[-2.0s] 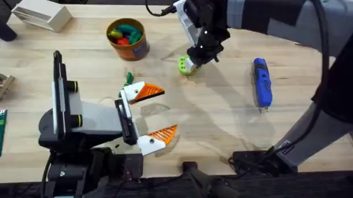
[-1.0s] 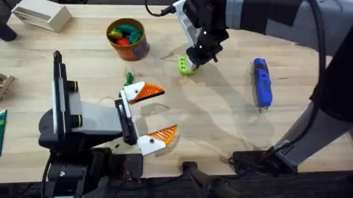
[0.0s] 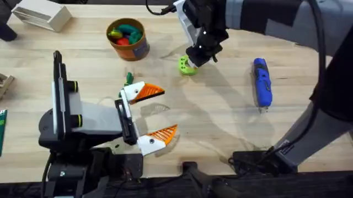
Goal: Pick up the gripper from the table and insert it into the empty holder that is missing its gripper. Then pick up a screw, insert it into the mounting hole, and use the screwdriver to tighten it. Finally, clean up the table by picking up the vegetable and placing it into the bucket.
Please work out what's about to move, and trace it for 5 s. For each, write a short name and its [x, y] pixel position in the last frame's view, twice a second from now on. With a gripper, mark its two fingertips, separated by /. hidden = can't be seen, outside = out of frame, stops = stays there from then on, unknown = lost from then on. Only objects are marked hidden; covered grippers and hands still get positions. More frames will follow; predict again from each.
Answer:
small black screw: hidden hidden [201, 43] [181, 38] [151, 53] hidden hidden hidden hidden hidden hidden
robot's right gripper: [200, 65]/[200, 65] [200, 65]/[200, 65] [207, 38]/[207, 38] [187, 32]/[187, 32] [157, 45]/[157, 45] [146, 67]/[146, 67] [145, 75]/[145, 75] [140, 79]/[140, 79] [138, 83]/[138, 83] stops

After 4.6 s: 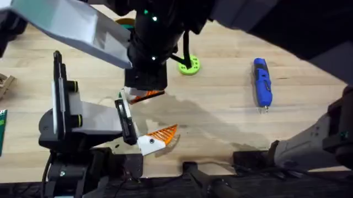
robot's right gripper: [138, 84]/[138, 84] [138, 85]/[138, 85] [138, 86]/[138, 86] [137, 87]/[137, 87] [137, 89]/[137, 89] [136, 105]/[138, 75] [134, 92]/[141, 63] [159, 48]/[177, 27] [208, 54]/[231, 44] [254, 50]/[280, 50] [258, 48]/[284, 50]

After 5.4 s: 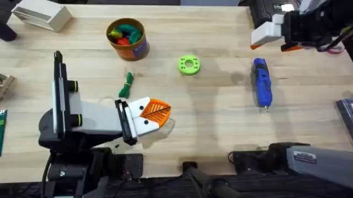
blue electric screwdriver: [263, 83] [263, 83] [263, 83] [263, 83] [263, 83] [261, 83] [256, 55] [250, 27] [231, 4] [173, 2] [154, 17]
robot's right gripper: [257, 47]/[284, 48] [260, 59]/[285, 63] [256, 72]/[279, 75] [250, 77]/[271, 79] [252, 77]/[272, 79] [262, 77]/[264, 77] [263, 77]/[263, 77] [278, 27]/[278, 27] outside outside outside

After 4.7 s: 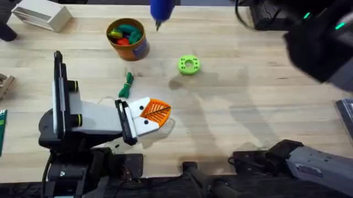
blue electric screwdriver: [162, 3] [146, 29] [139, 44] [133, 48] [127, 53] [123, 56] [123, 57] [122, 57] [122, 57] [118, 54] [111, 37]
robot's right gripper: outside outside [126, 36]/[126, 36] [125, 48]/[125, 48] [120, 56]/[120, 56] [118, 60]/[118, 60] [118, 61]/[118, 61] [117, 61]/[117, 61] [117, 61]/[117, 61] [116, 64]/[116, 64] [100, 43]/[100, 43]

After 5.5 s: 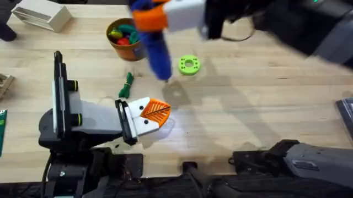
small black screw: [141, 108] [141, 108] [141, 108] [141, 108] [138, 96] [130, 85] [92, 69] hidden hidden hidden hidden
blue electric screwdriver: [152, 32] [231, 28] [247, 48] [244, 60] stops
robot's left gripper: [173, 108]/[173, 108] [173, 108]/[173, 108] [173, 108]/[173, 108] [173, 108]/[173, 108] [169, 99]/[177, 118] [165, 89]/[179, 119] [122, 58]/[154, 77] [104, 65]/[135, 67] [96, 71]/[128, 72] [112, 76]/[137, 78] [125, 85]/[133, 86]
robot's right gripper: [137, 11]/[137, 11] [223, 13]/[223, 13] [239, 47]/[239, 47] [239, 64]/[239, 55] [237, 61]/[244, 40] [232, 19]/[261, 5] [254, 42]/[288, 36] [257, 74]/[290, 68] stops

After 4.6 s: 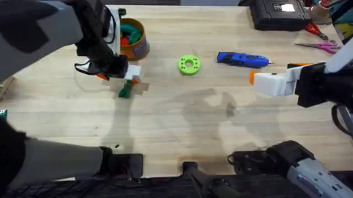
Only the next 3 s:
green toy vegetable bundle: [127, 85] [125, 86] [121, 58] [117, 30] [124, 32] stops
robot's left gripper: [113, 79]/[138, 81] [129, 85]/[129, 85] [122, 74]/[122, 74] [120, 20]/[120, 20] [114, 21]/[139, 22] [96, 34]/[130, 35] [92, 67]/[127, 68]

